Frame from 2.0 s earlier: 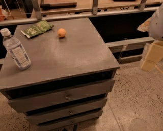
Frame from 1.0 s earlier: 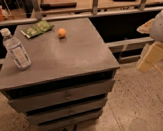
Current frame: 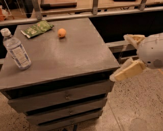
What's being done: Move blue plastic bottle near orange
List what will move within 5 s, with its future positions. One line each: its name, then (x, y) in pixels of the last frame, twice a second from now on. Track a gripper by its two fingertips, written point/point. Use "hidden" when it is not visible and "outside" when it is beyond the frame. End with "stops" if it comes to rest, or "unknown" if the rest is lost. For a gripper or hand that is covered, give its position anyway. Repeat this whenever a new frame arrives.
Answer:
robot gripper with yellow fingers: (111, 79)/(125, 37) (100, 75)/(116, 34) (89, 72)/(108, 31) (72, 71)/(93, 30) (46, 75)/(68, 31) (22, 78)/(47, 34) (6, 80)/(34, 39) (7, 79)/(35, 40) (8, 81)/(37, 43) (12, 81)/(39, 45) (13, 77)/(38, 45)

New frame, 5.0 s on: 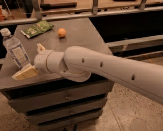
clear plastic bottle with blue label: (17, 51) (17, 51) (17, 51) (17, 50) (17, 50) (17, 49) (19, 47) (24, 52) (26, 56) (27, 61) (28, 65)
robot gripper with yellow fingers: (13, 77)/(38, 45) (13, 77)/(37, 47) (12, 76)/(35, 47) (10, 73)/(30, 49) (11, 69)/(27, 49) (14, 64)/(26, 50) (17, 62)/(29, 49) (22, 67)/(35, 53) (24, 71)/(39, 58) (26, 76)/(41, 61) (27, 80)/(44, 65)

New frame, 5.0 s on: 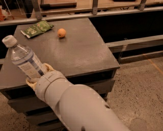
clear plastic bottle with blue label: (28, 65) (33, 67) (35, 67) (35, 67) (47, 64) (69, 61) (96, 58) (109, 58) (115, 52) (120, 47) (118, 44)
robot gripper with yellow fingers: (27, 80)/(44, 65) (32, 82)/(49, 68) (34, 81)/(52, 68) (34, 81)/(52, 68) (45, 79)/(63, 66) (64, 75)/(82, 64) (87, 72)/(106, 62) (99, 72)/(117, 64) (104, 67)/(121, 59) (109, 62)/(126, 54) (107, 59)/(124, 51)

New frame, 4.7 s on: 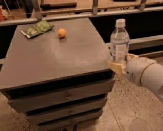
clear plastic bottle with blue label: (119, 47) (118, 42) (112, 36) (104, 30) (97, 23) (85, 24) (80, 25) (76, 25) (75, 25) stops
robot gripper with yellow fingers: (108, 62)/(125, 54) (107, 58)/(123, 49) (102, 52)/(117, 43) (96, 45)/(110, 37) (90, 39)/(102, 30) (80, 38)/(91, 30) (75, 38)/(85, 30) (71, 37)/(81, 30) (70, 36)/(79, 30) stops

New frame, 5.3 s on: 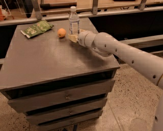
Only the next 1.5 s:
robot gripper with yellow fingers: (69, 36)/(79, 30) (66, 38)/(81, 31) (69, 40)/(90, 29) (73, 40)/(97, 28)

